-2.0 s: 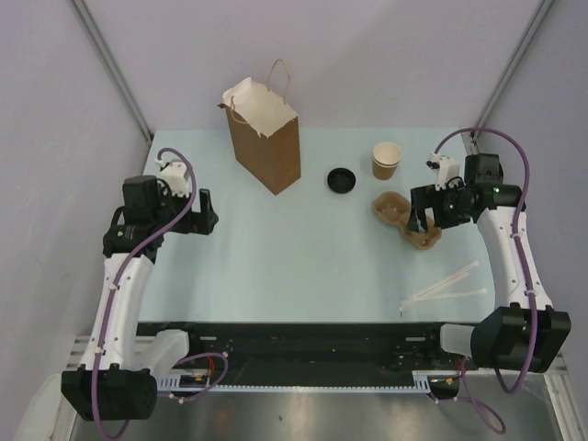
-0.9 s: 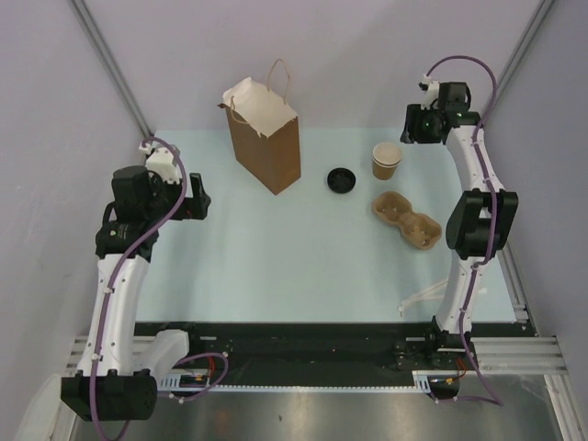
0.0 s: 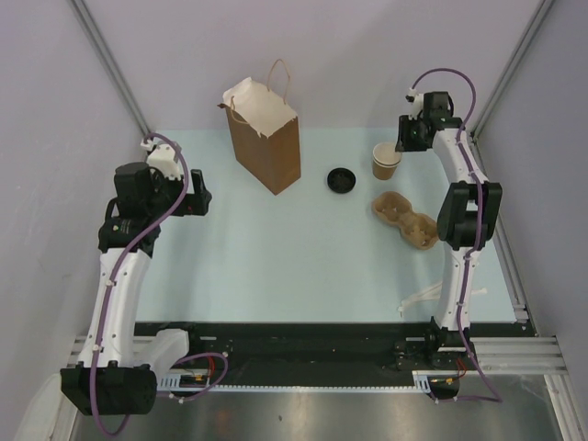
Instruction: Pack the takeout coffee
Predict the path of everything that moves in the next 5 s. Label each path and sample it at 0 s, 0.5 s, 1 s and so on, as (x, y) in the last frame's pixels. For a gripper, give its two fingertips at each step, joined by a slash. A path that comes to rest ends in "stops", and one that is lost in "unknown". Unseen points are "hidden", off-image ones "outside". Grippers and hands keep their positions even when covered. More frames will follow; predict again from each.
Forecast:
brown paper cup: (386, 159) (386, 159) (384, 159) (393, 156) (384, 145) (323, 192) (308, 206) (303, 210) (305, 202) (327, 182) (331, 217)
brown paper cup: (386, 163) (386, 163) (384, 163) (392, 160) (381, 149) (320, 197) (306, 211) (300, 215) (296, 227) (276, 239) (250, 222)
robot's left gripper: (176, 192)/(209, 195) (177, 193)/(210, 195) (178, 193)/(210, 195) (181, 191)/(213, 194) (218, 191)/(241, 211) (268, 202)/(285, 230) (287, 213)/(301, 244) (289, 215)/(301, 240) (283, 230)/(293, 250) (266, 249)/(277, 267) (238, 227)/(255, 242)
robot's right gripper: (397, 150)/(405, 150) (397, 149)/(402, 148) (394, 151)/(397, 151) (404, 150)/(404, 150) (399, 137)/(399, 137) (335, 178)/(335, 178) (319, 191)/(319, 191) (313, 193)/(313, 193) (318, 184)/(318, 184) (345, 162)/(345, 162) (340, 203)/(340, 203)

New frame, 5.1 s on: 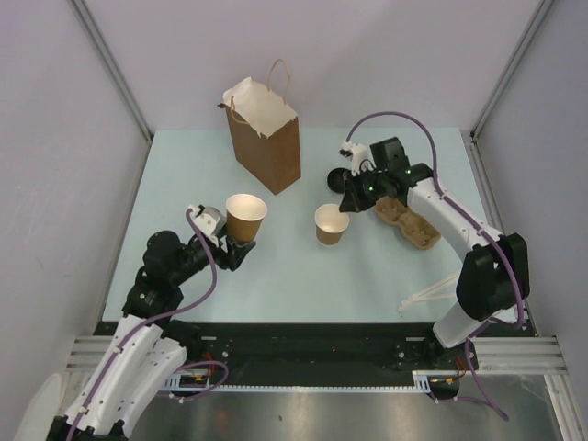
brown paper cup: (331, 224) (328, 250) stops
brown paper cup: (245, 219) (245, 215) (251, 216) (262, 221) (271, 225) (274, 225) (300, 209) (399, 169) (441, 193) (447, 190) (447, 190)
robot's left gripper: (237, 226)/(254, 241) (239, 224)/(256, 237) (239, 223)/(257, 236) (246, 220)/(262, 241) (258, 224)/(272, 246) (260, 224)/(274, 246) (256, 216)/(276, 245) (248, 213)/(272, 238) stops
robot's right gripper: (341, 209)/(341, 209) (336, 240)/(336, 240) (327, 238)/(342, 225) (308, 194)/(322, 180) (284, 213)/(294, 205) (288, 213)/(290, 211) (298, 203)/(298, 203) (425, 155)/(425, 155) (461, 189)/(461, 189) (462, 185)/(467, 186) (453, 158)/(473, 160)

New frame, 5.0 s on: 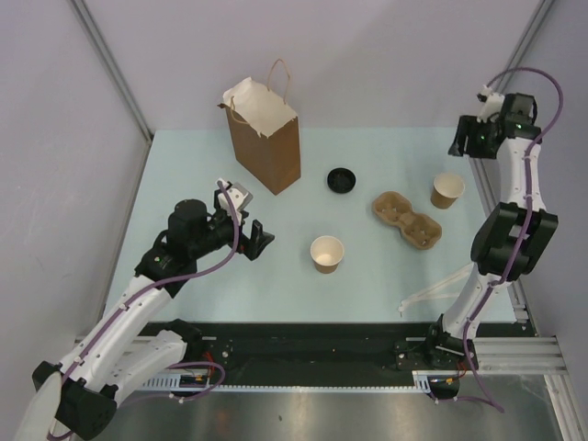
black cup lid: (341, 180) (341, 180) (341, 180) (341, 179) (342, 175) (344, 165) (345, 169) (341, 182) stops
black cup lid: (341, 182) (341, 182) (341, 182) (341, 181) (342, 178) (344, 169) (343, 173) (340, 185) (344, 183) stops
robot's left gripper: (249, 215)/(273, 235) (247, 215)/(271, 234) (251, 217)/(275, 236) (252, 219)/(275, 238) (252, 220)/(275, 239) (253, 220)/(276, 239) (257, 215)/(277, 239) (303, 189)/(305, 212) (330, 184)/(327, 198) (334, 183)/(331, 196) (343, 182)/(341, 193)
robot's right gripper: (449, 153)/(469, 154) (351, 156)/(364, 151) (353, 171)/(360, 168) (351, 173)/(357, 170) (353, 174)/(353, 174) (358, 158)/(358, 158) (356, 167)/(356, 167) (353, 177)/(353, 177) stops

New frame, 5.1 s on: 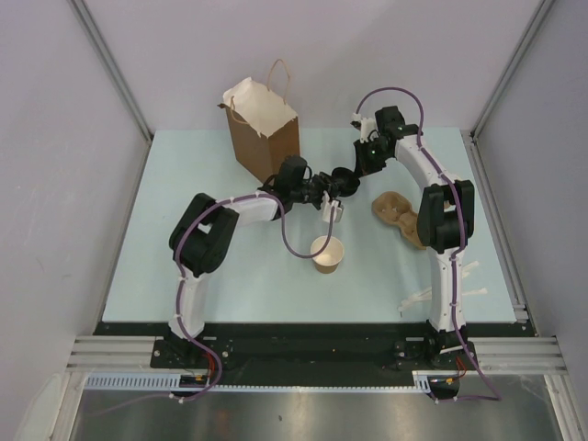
black cup lid: (345, 181) (347, 170) (344, 168) (321, 168) (288, 151) (253, 130) (228, 120) (223, 122) stops
robot's left gripper: (344, 183)/(341, 192) (346, 182)/(345, 186) (346, 182)/(345, 184) (324, 179)/(324, 181) (281, 169)/(281, 171) (251, 142)/(251, 144) (227, 130)/(228, 131) (223, 138)/(225, 140) (228, 140)/(230, 142) stops
robot's right gripper: (355, 177)/(355, 177) (356, 168)/(362, 167) (360, 154)/(381, 150) (390, 108)/(415, 93) (370, 155)/(393, 126) (338, 138)/(347, 126) (266, 132)/(270, 130) (246, 131)/(249, 133) (236, 133)/(238, 134) (234, 135)/(235, 135) (232, 136)/(233, 138)

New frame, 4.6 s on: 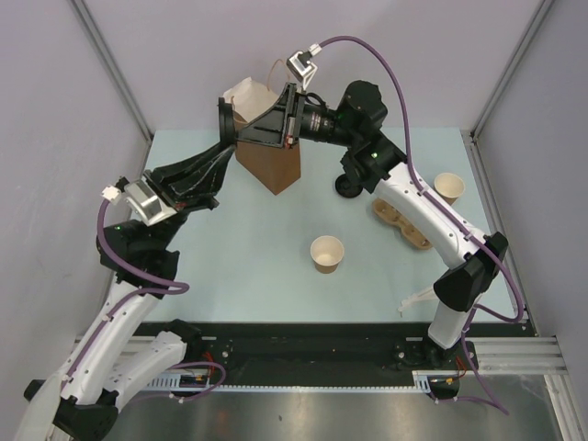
black cup lid: (227, 124) (225, 124) (223, 130) (257, 138) (308, 178) (328, 222) (330, 241) (329, 244) (328, 247) stops
robot's left gripper: (230, 141)/(231, 143) (230, 142)/(231, 144) (229, 143)/(233, 147) (216, 154)/(250, 184) (238, 196)/(264, 216) (270, 223)/(289, 230) (276, 228)/(295, 233) stops
robot's right gripper: (234, 135)/(235, 136) (231, 136)/(232, 137) (232, 135)/(232, 135) (256, 133)/(256, 133) (328, 175)/(328, 175) (344, 212)/(344, 212) (339, 230)/(339, 230) (337, 230)/(337, 230) (336, 234)/(336, 234) stops

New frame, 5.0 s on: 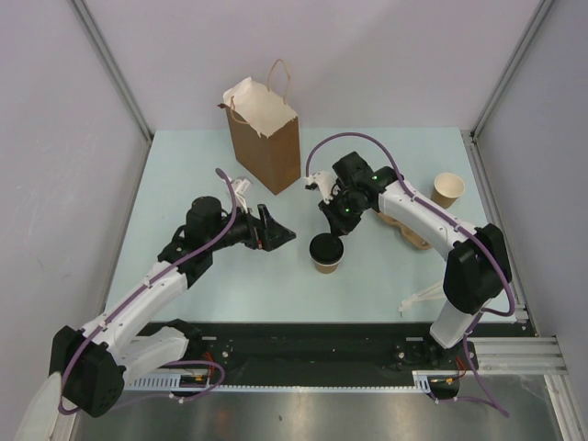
robot's left gripper: (276, 229)/(295, 234) (276, 229)/(295, 234) (282, 234)/(300, 241) (311, 250)/(318, 254) (328, 247)/(328, 247) (330, 251)/(330, 251) (331, 255)/(331, 255) stops
robot's right gripper: (333, 235)/(333, 235) (334, 239)/(335, 236) (337, 233)/(350, 219) (341, 232)/(346, 232) (333, 240)/(333, 240) (332, 248)/(332, 248) (333, 253)/(333, 253) (333, 253)/(333, 253) (332, 252)/(332, 252) (329, 248)/(329, 248) (327, 240)/(327, 240)

